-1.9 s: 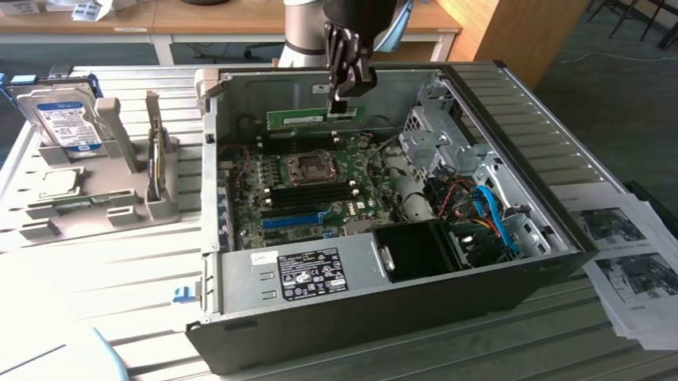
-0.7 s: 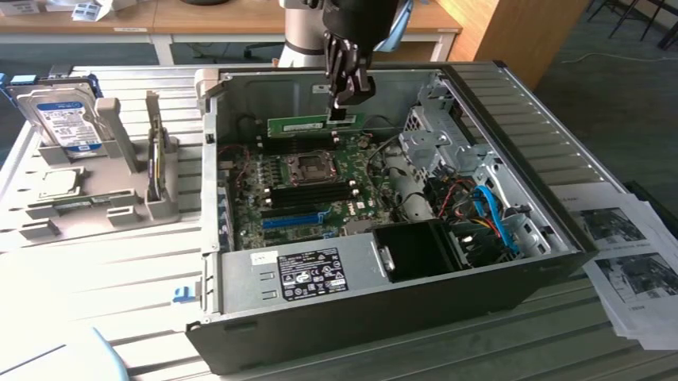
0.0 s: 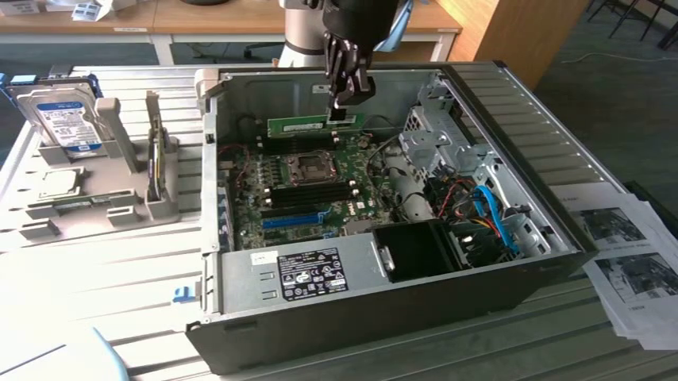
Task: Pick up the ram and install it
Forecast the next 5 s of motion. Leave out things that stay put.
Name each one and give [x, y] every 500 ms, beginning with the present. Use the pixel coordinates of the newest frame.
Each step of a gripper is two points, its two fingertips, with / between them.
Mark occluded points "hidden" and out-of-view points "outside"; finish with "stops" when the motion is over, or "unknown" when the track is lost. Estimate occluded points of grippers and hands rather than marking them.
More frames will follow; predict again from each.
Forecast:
green RAM stick: [315, 125] [315, 126] [315, 127] [315, 128] [315, 129] [315, 131] [315, 133] [315, 137] [314, 139] stops
black robot gripper: [337, 121]/[337, 117] [337, 122]/[337, 119] [337, 123]/[337, 120] [337, 124]/[337, 121] [337, 125]/[337, 122] [337, 127]/[337, 124] [336, 130]/[336, 127] [336, 133]/[336, 130] [336, 135]/[336, 132] stops

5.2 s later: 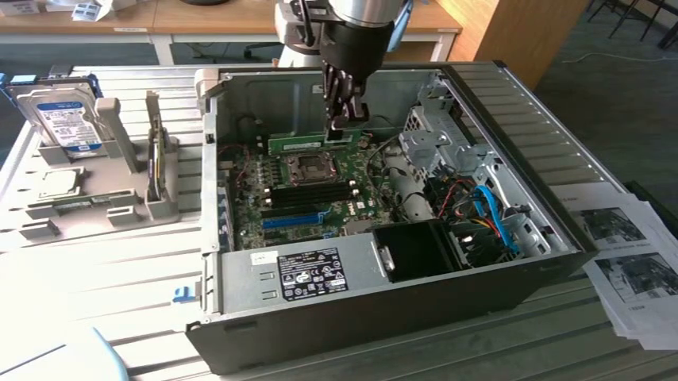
green RAM stick: [314, 144] [314, 146] [314, 148] [314, 150] [314, 153] [313, 155] [313, 157] [313, 159] [313, 162] stops
black robot gripper: [335, 140]/[335, 137] [335, 142]/[335, 139] [334, 145]/[334, 141] [334, 147]/[334, 144] [334, 149]/[334, 146] [334, 152]/[334, 148] [333, 154]/[333, 151] [333, 156]/[333, 153] [333, 158]/[333, 155] stops

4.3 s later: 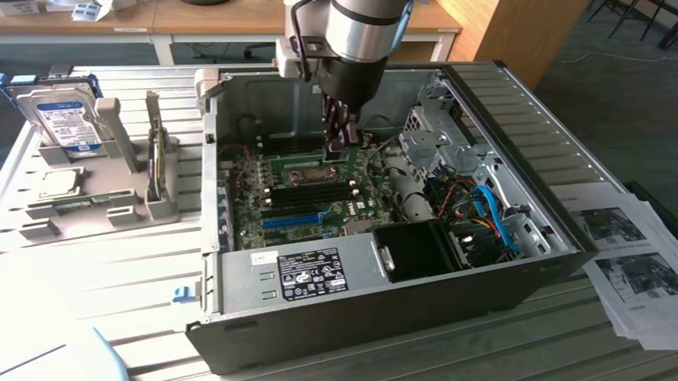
green RAM stick: [312, 163] [312, 165] [312, 168] [312, 170] [312, 172] [312, 175] [312, 177] stops
black robot gripper: [333, 160]/[333, 157] [332, 163]/[332, 159] [332, 165]/[332, 162] [332, 168]/[332, 165] [331, 170]/[331, 167] [331, 172]/[331, 169] [331, 174]/[331, 170] stops

